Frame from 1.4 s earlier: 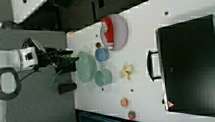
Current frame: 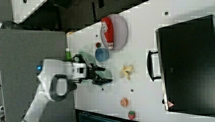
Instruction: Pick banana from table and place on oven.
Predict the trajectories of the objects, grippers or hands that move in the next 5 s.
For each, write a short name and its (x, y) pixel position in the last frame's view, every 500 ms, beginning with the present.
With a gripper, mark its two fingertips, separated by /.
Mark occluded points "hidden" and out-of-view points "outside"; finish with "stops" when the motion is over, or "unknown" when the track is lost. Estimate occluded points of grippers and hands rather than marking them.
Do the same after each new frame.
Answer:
peeled plush banana: (126, 72) (126, 72) (126, 71) (126, 70) (125, 68) (107, 66) (99, 65) (131, 69) (169, 74) (179, 72) (179, 71)
black two-finger gripper: (105, 69)/(113, 80) (113, 66)/(120, 76) (119, 69)/(125, 78) (121, 68)/(125, 74) (122, 67)/(124, 71) (102, 66)/(104, 69) (93, 64)/(95, 68) (124, 68)/(127, 73) (163, 77)/(168, 84) (173, 68)/(181, 80) (153, 65)/(163, 76)

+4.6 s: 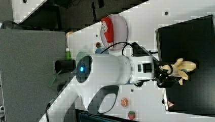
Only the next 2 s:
black two-finger gripper: (172, 66)/(180, 79) (150, 65)/(159, 76) (122, 64)/(130, 77) (95, 63)/(101, 79) (76, 63)/(81, 80)

